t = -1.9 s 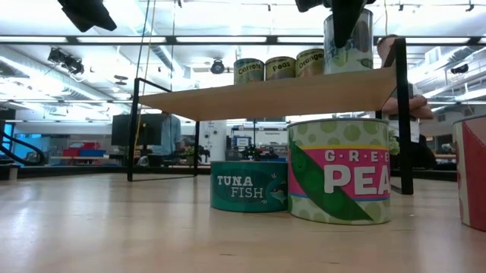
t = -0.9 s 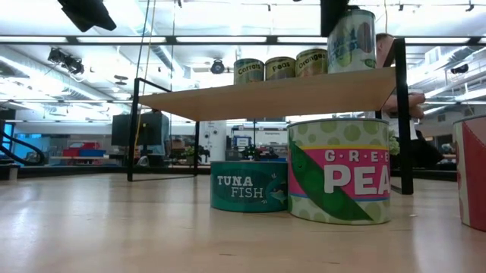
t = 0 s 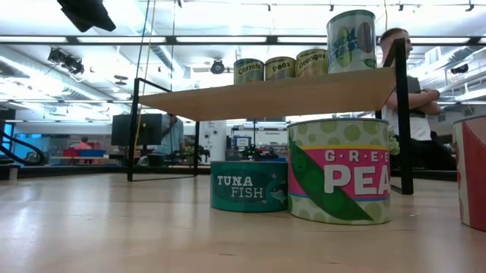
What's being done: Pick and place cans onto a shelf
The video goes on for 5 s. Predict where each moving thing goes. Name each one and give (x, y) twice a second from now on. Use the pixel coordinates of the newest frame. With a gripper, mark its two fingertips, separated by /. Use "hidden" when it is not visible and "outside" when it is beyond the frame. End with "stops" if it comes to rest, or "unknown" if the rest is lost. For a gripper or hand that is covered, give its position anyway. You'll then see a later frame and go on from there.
diced tomatoes can: (478, 173) (478, 173) (476, 169) (484, 171) (484, 171) (484, 171) (411, 86) (362, 64) (318, 53) (287, 48) (290, 56)
green peas can with pink band: (339, 171) (339, 171) (339, 171) (339, 171) (339, 171) (339, 171) (322, 169) (315, 169) (310, 170) stops
teal tuna fish can: (251, 187) (251, 187) (251, 187) (251, 187) (251, 187) (251, 187) (235, 186) (231, 186) (228, 185) stops
robot's right gripper: outside outside/(457, 86) outside/(452, 132) outside/(438, 147) outside/(453, 153) outside (448, 123)/(399, 141) (296, 29)/(294, 59) (277, 30)/(282, 52) (279, 51)/(279, 66) (283, 70)/(283, 83)

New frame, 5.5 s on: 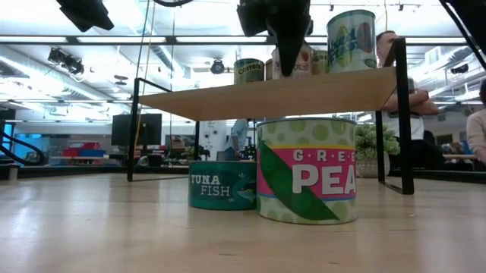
diced tomatoes can: (292, 63) (292, 63) (292, 63) (292, 63) (292, 62) (298, 61) (307, 59) stops
robot's right gripper: (285, 74)/(287, 87) (285, 55)/(287, 73) (292, 52)/(293, 68) (252, 26)/(259, 48) (255, 48)/(263, 62) (273, 55)/(277, 63) (271, 50)/(275, 59) outside/(245, 18) outside/(249, 41) (303, 45)/(262, 92) (319, 100)/(261, 120)

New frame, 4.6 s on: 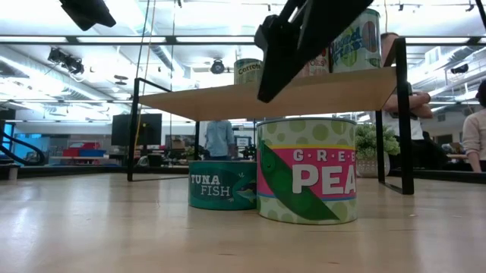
green peas can with pink band: (307, 171) (307, 171) (307, 171) (269, 102) (228, 31) (253, 55) (263, 60) (267, 63) (268, 66) stops
teal tuna fish can: (226, 185) (226, 185) (226, 185) (213, 184) stops
robot's left gripper: (113, 19)/(106, 5) (113, 19)/(106, 5) (113, 19)/(105, 5) (113, 19)/(105, 5) (113, 19)/(105, 5) (113, 19)/(105, 5) (113, 19)/(105, 5) (113, 19)/(105, 5) (113, 19)/(105, 5) (113, 19)/(105, 5) (126, 14)/outside
robot's right gripper: (304, 54)/(263, 97) (323, 117)/(264, 129) (317, 152)/(268, 149) (259, 66)/(240, 88) (213, 10)/(223, 29) (242, 43)/(250, 53) (254, 48)/(263, 59) (254, 51)/(265, 63) (252, 51)/(266, 64) (260, 38)/(273, 49) outside/(275, 18)

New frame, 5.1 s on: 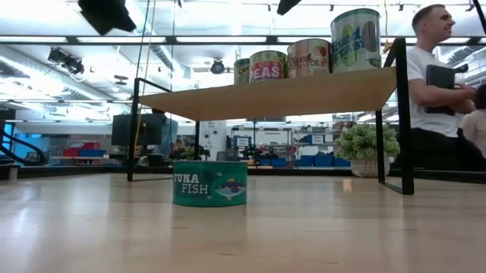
teal tuna fish can: (210, 184) (210, 184) (210, 184) (210, 184) (210, 184) (210, 184) (210, 184) (212, 180) (215, 139) (201, 37) (226, 73)
robot's left gripper: (132, 23)/outside (154, 59)/(131, 15) (215, 85)/(208, 54) (214, 137)/(206, 123) (143, 145)/(108, 121) (165, 151)/(136, 128) (184, 181)/(156, 181) (219, 188)/(204, 192) (224, 162)/(212, 159) (205, 52)/(203, 32) (224, 80)/(231, 70)
robot's right gripper: outside/(279, 13) outside outside outside outside outside outside outside outside outside outside

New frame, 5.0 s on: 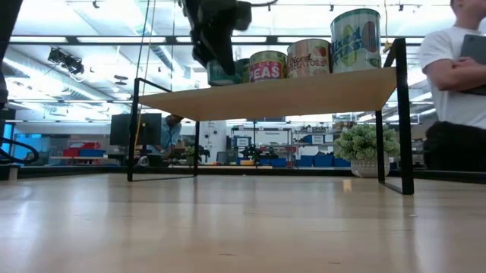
teal tuna fish can: (226, 73) (232, 80) stops
robot's left gripper: (224, 80)/(231, 70) (231, 92)/(238, 83) (229, 84)/(239, 69) (222, 0)/outside outside outside (147, 12)/outside (130, 26)/(130, 8) (124, 30)/(123, 19) (120, 43)/(120, 43) (127, 47)/(127, 47)
robot's right gripper: outside outside outside outside outside outside outside outside/(393, 5) outside/(395, 31) (393, 22)/(390, 47) (379, 47)/(379, 50)

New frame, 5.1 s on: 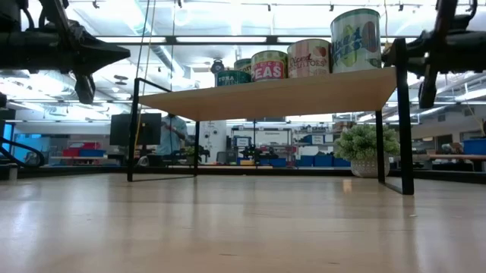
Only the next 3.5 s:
robot's left gripper: (127, 47)/(127, 47) (130, 46)/(130, 46) (131, 57)/(131, 55) stops
robot's right gripper: (376, 56)/(376, 57) (368, 62)/(368, 62) (369, 79)/(369, 81) (369, 88)/(370, 89) stops

